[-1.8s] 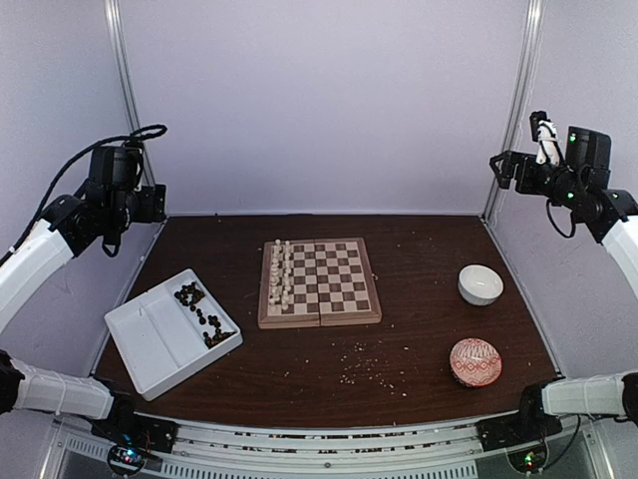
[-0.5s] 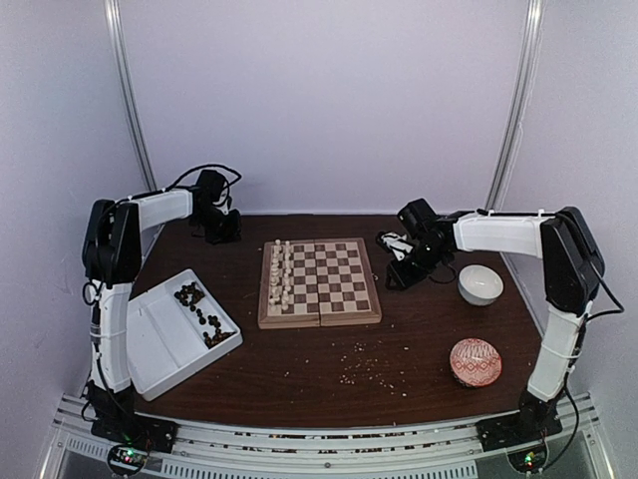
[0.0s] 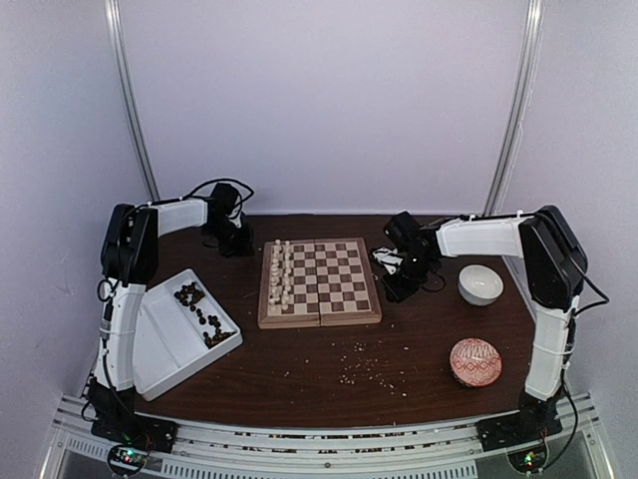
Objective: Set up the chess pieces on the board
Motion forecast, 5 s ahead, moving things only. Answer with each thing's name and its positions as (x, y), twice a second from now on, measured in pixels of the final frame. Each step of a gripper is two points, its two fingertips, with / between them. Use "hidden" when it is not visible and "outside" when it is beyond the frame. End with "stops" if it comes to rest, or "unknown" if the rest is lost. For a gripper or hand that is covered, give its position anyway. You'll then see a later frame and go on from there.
wooden chessboard with white pieces: (319, 282) (318, 283) (328, 293) (339, 302) (341, 304) (341, 304) (342, 304) (344, 311) (336, 317) stops
robot's left gripper: (254, 254)/(255, 254) (268, 258)/(269, 257) (292, 264)/(292, 264) (285, 264)/(290, 263) (237, 256)/(254, 250) (257, 287)/(271, 281) (265, 303)/(276, 298) (271, 299)/(277, 295) (264, 295)/(264, 295) (258, 295)/(259, 295) (268, 299)/(269, 299)
robot's right gripper: (388, 299)/(391, 297) (380, 312)/(382, 311) (371, 341)/(373, 339) (363, 356)/(365, 352) (391, 287)/(409, 276) (392, 282)/(414, 281) (393, 287)/(410, 287) (397, 306)/(411, 305) (392, 325)/(403, 323) (390, 327)/(403, 324) (392, 333)/(403, 330)

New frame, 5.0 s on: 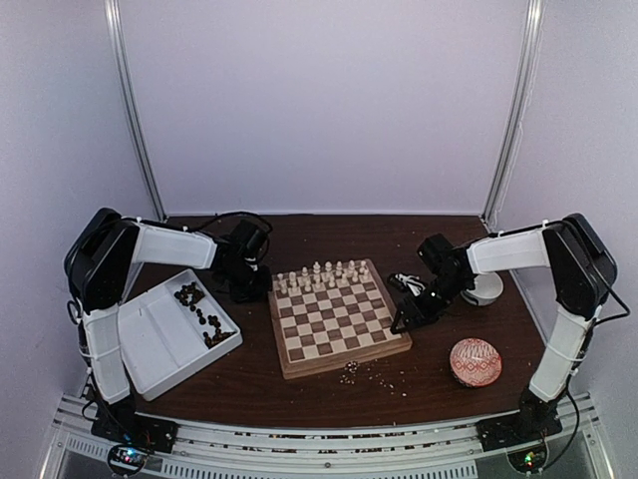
white plastic tray: (172, 332) (172, 332) (172, 332) (172, 332) (172, 332) (172, 332) (172, 332) (172, 332) (174, 332) (179, 331) (190, 331)
tall dark chess piece: (201, 316) (201, 316) (201, 316) (201, 316) (201, 316) (201, 316) (201, 316) (201, 316) (205, 321) (212, 327) (224, 330)
dark chess pawn: (216, 323) (216, 323) (216, 323) (216, 323) (216, 323) (216, 323) (216, 323) (216, 323) (219, 331) (225, 339) (236, 345)
dark chess rook: (211, 319) (211, 319) (211, 319) (211, 319) (211, 319) (211, 319) (211, 319) (211, 319) (214, 326) (221, 334) (233, 339)
robot's left gripper: (267, 298)/(267, 298) (282, 312)/(283, 312) (281, 338)/(282, 338) (288, 333)/(289, 333) (188, 279)/(204, 276) (145, 316)/(159, 311) (149, 332)/(159, 329) (156, 332)/(159, 331) (159, 329)/(160, 328) (166, 326)/(167, 326) (182, 324)/(183, 324)
robot's right gripper: (392, 332)/(403, 329) (398, 347)/(408, 343) (401, 351)/(411, 347) (406, 355)/(417, 349) (416, 314)/(426, 305) (418, 301)/(428, 291) (420, 304)/(429, 294) (422, 304)/(431, 295) (421, 306)/(430, 298) (421, 308)/(430, 299) (421, 311)/(429, 303)

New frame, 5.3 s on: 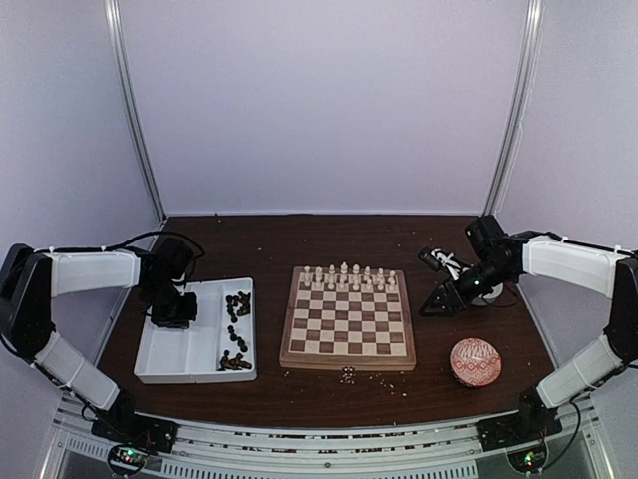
tall dark chess piece: (232, 333) (232, 333) (232, 333) (232, 333) (232, 333) (241, 315) (317, 311) (342, 326) (346, 336) (353, 345) (354, 345)
robot's left gripper: (188, 326)/(189, 326) (180, 294)/(194, 293) (214, 298)/(228, 303) (222, 317)/(236, 323) (230, 326)/(237, 329) (237, 313)/(240, 315) (315, 296)/(317, 298) (341, 318)/(343, 320) (346, 329)/(348, 331) (354, 337)/(357, 339) (355, 338)/(357, 340)
robot's right gripper: (420, 313)/(428, 305) (427, 305)/(435, 295) (429, 302)/(437, 289) (429, 316)/(435, 303) stops

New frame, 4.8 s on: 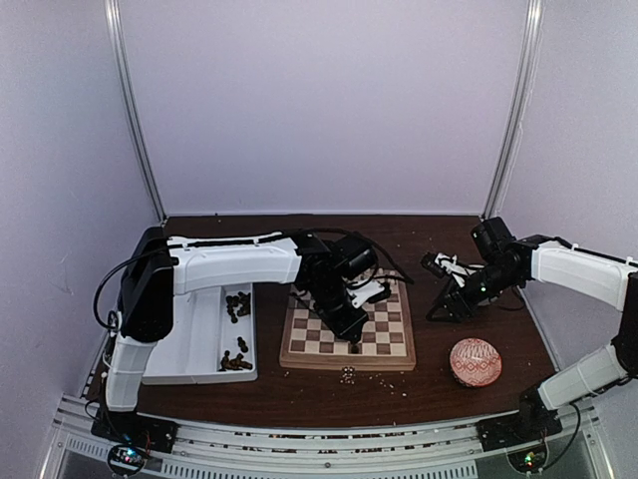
dark chess pawn: (244, 348) (244, 348) (244, 348) (244, 348) (244, 348) (244, 348) (244, 348) (244, 348) (244, 348) (247, 340) (262, 323)
dark chess rook: (241, 342) (241, 342) (241, 342) (241, 342) (241, 342) (241, 342) (241, 342) (241, 342) (241, 342) (245, 334) (260, 318)
robot's left gripper: (355, 339)/(357, 341) (354, 337)/(358, 341) (353, 326)/(363, 336) (252, 295)/(266, 303) (237, 330)/(248, 336) (243, 339)/(249, 342) (243, 340)/(249, 343) (240, 343)/(246, 346) (239, 341)/(244, 344) (242, 338)/(246, 340) (256, 310)/(259, 312)

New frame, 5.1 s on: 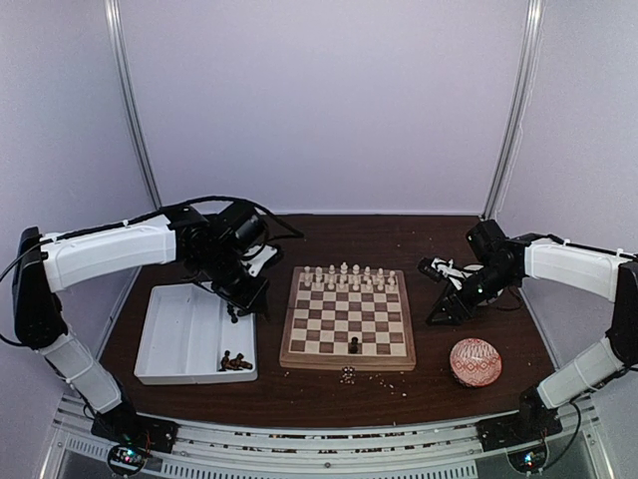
dark chess pawn: (267, 317) (314, 270) (331, 237) (338, 232) (338, 235) (337, 235) (352, 258) (378, 295) (404, 332) (401, 338) (396, 336)
dark chess rook: (265, 312) (307, 268) (322, 236) (328, 230) (329, 232) (328, 232) (322, 241) (314, 254) (305, 268) (302, 275) (304, 280)
robot's left gripper: (262, 309)/(265, 311) (298, 264)/(301, 264) (315, 234)/(317, 233) (320, 232)/(321, 231) (320, 232)/(321, 231) (322, 235)/(323, 234) (321, 235)/(323, 235) (301, 263)/(303, 263) (294, 267)/(296, 267) (293, 274)/(295, 274) (295, 278)/(297, 278)
robot's right gripper: (427, 322)/(433, 310) (400, 241)/(406, 239) (353, 224)/(355, 235) (346, 209)/(342, 222) (343, 226)/(341, 239) (343, 230)/(341, 238) (343, 233)/(342, 236) (376, 255)/(377, 255) (406, 338)/(406, 335) (399, 339)/(399, 335) (396, 338)/(396, 334)

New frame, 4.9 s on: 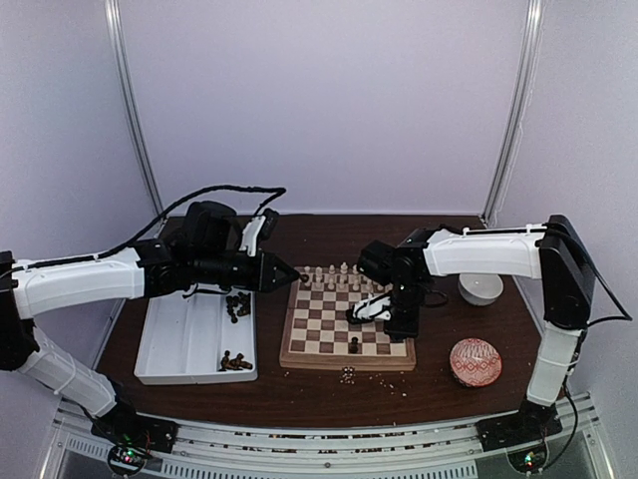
dark chess rook: (303, 278) (303, 292) (302, 313) (300, 335) (299, 345) stops
robot's left gripper: (294, 276)/(296, 276) (296, 281)/(298, 281) (298, 288)/(300, 288) (301, 348)/(303, 350) (292, 338)/(295, 340) (294, 340)/(297, 342) (291, 324)/(305, 335) (222, 289)/(238, 294) (225, 307)/(237, 310) (233, 311)/(241, 314) (232, 313)/(240, 315)
robot's right gripper: (396, 339)/(397, 335) (396, 340)/(397, 332) (392, 319)/(395, 303) (427, 307)/(434, 295) (422, 298)/(428, 286) (420, 300)/(426, 289) (419, 304)/(425, 293) (419, 304)/(424, 293) (419, 305)/(424, 294) stops

